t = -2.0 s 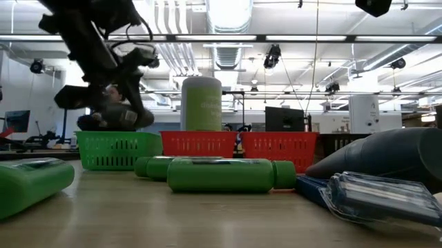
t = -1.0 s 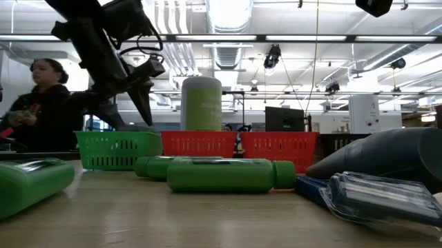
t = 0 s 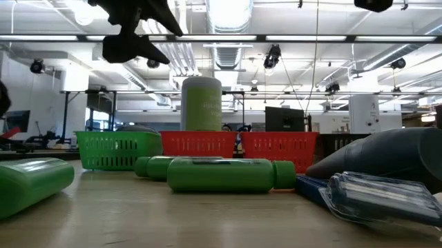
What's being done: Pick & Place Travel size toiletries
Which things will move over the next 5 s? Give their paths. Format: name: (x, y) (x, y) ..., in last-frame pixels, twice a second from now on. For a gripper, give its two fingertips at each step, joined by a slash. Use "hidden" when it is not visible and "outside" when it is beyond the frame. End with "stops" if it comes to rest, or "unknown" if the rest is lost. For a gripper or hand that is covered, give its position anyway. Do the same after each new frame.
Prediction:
dark gray bottle: (388, 159) (388, 159) (388, 159) (388, 159) (387, 159) (386, 159) (359, 132) (322, 92) hidden hidden hidden
green bottle: (231, 176) (231, 176) (231, 176) (231, 176) (230, 175) (227, 175) (223, 175) (219, 175) stops
robot's left gripper: (166, 61)/(178, 36) (159, 58)/(169, 30) (139, 63)/(143, 36) (123, 73)/(120, 52) (120, 74)/(111, 55) (120, 73)/(111, 56) (120, 74)/(111, 55) (141, 30)/outside (160, 13)/outside outside outside
robot's right gripper: outside outside/(341, 29) (343, 36)/(379, 82) (359, 118)/(416, 147) (348, 159)/(411, 174) (355, 179)/(400, 186) (352, 165)/(372, 172) (293, 54)/(307, 76) outside/(252, 22) outside/(226, 1) outside/(212, 1)

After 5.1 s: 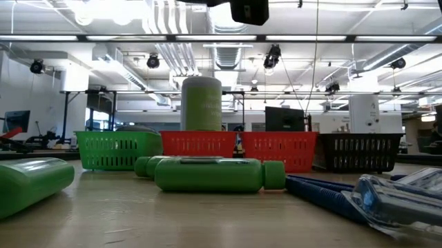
dark gray bottle: hidden hidden hidden hidden (155, 39) (108, 69) (90, 91) (100, 101) (110, 111) (115, 121) (115, 121)
robot's left gripper: outside outside outside outside (172, 38)/(163, 41) (114, 76)/(108, 78) (66, 94)/(51, 87) (84, 96)/(74, 88) (104, 99)/(97, 92) (102, 103)/(97, 100) (123, 89)/(102, 79)
robot's right gripper: outside outside outside outside/(215, 4) outside/(244, 17) outside/(271, 14) outside/(272, 12) outside/(272, 10) outside/(271, 8) outside/(274, 6) outside/(276, 11)

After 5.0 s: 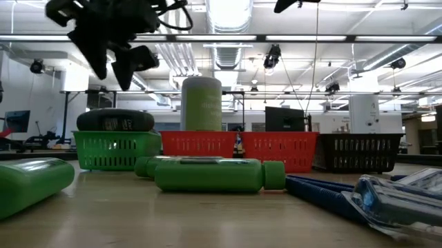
dark gray bottle: (115, 121) (115, 121) (119, 122) (120, 118) (119, 118) (119, 121) (119, 123) (118, 123) (118, 123) (122, 124) (125, 111)
robot's left gripper: (123, 89)/(102, 79) (129, 109)/(102, 103) (125, 130)/(101, 129) (128, 115)/(116, 113) (123, 97)/(123, 95) (121, 94)/(121, 93) (126, 109)/(109, 104) (124, 131)/(108, 131) (130, 124)/(118, 124) (133, 126)/(124, 128) (143, 105)/(137, 105)
robot's right gripper: outside/(276, 11) outside/(280, 20) outside/(280, 19) outside/(282, 18) outside/(281, 18) outside/(281, 19) outside/(283, 21) outside/(283, 22) outside/(284, 22) (277, 0)/(284, 21) (279, 2)/(285, 21)

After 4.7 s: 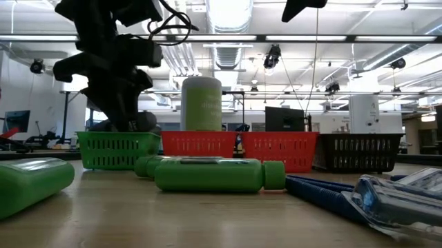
dark gray bottle: (123, 125) (126, 104) (121, 104) (117, 121) (113, 133) (113, 137) stops
robot's left gripper: (133, 126)/(125, 127) (138, 97)/(135, 97) (128, 89)/(136, 85) (120, 117)/(128, 113) (116, 117)/(128, 111) (120, 104)/(133, 94) (137, 54)/(142, 38) (125, 40)/(123, 19) (126, 39)/(121, 20) (124, 33)/(116, 15) (90, 58)/(82, 42)
robot's right gripper: (278, 1)/(284, 21) (279, 2)/(285, 21) (277, 2)/(284, 23) outside/(283, 24) (275, 0)/(283, 23) (276, 2)/(282, 22) (276, 2)/(283, 22) outside/(291, 20) (330, 8)/(355, 40) outside/(347, 36) (306, 31)/(332, 62)

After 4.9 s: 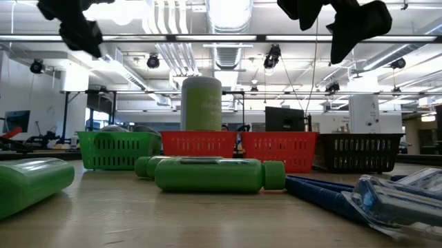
blue disposable razor: (425, 182) (425, 182) (425, 182) (425, 182) (425, 182) (425, 182) (425, 182) (424, 182) (414, 148) (386, 89) (354, 76)
robot's left gripper: (98, 55)/(90, 39) (78, 54)/(74, 30) (104, 29)/outside (105, 31)/(95, 5) (96, 43)/(83, 21) (98, 43)/(84, 22) (99, 44)/(86, 23) (100, 44)/(87, 24) (100, 44)/(87, 25) (102, 44)/(90, 24) (102, 43)/(93, 21)
robot's right gripper: (306, 31)/(334, 62) (327, 34)/(343, 64) (419, 28)/outside (405, 102)/outside (412, 126)/outside (432, 183)/outside (441, 192)/outside outside (438, 190)/(441, 190) (390, 73)/(393, 73) (330, 98)/(332, 99)

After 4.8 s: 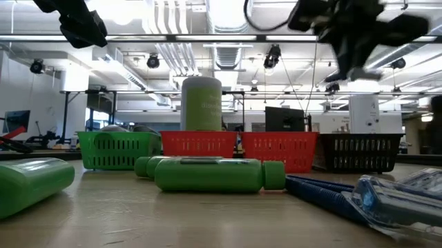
blue disposable razor: (373, 186) (373, 186) (373, 186) (373, 186) (373, 186) (373, 186) (373, 186) (373, 186) (373, 186) (375, 186) (377, 155)
robot's left gripper: (103, 43)/(92, 23) (109, 21)/outside (118, 10)/outside (119, 10)/outside (119, 10)/outside (119, 10)/outside (116, 13)/outside stops
robot's right gripper: (347, 81)/(349, 81) (334, 121)/(336, 122) (342, 142)/(344, 143) (342, 145)/(353, 147) (302, 101)/(323, 107) (298, 69)/(322, 83) (309, 146)/(341, 156) (335, 177)/(365, 182) (325, 186)/(355, 192) (344, 196)/(359, 198) (349, 193)/(350, 193)

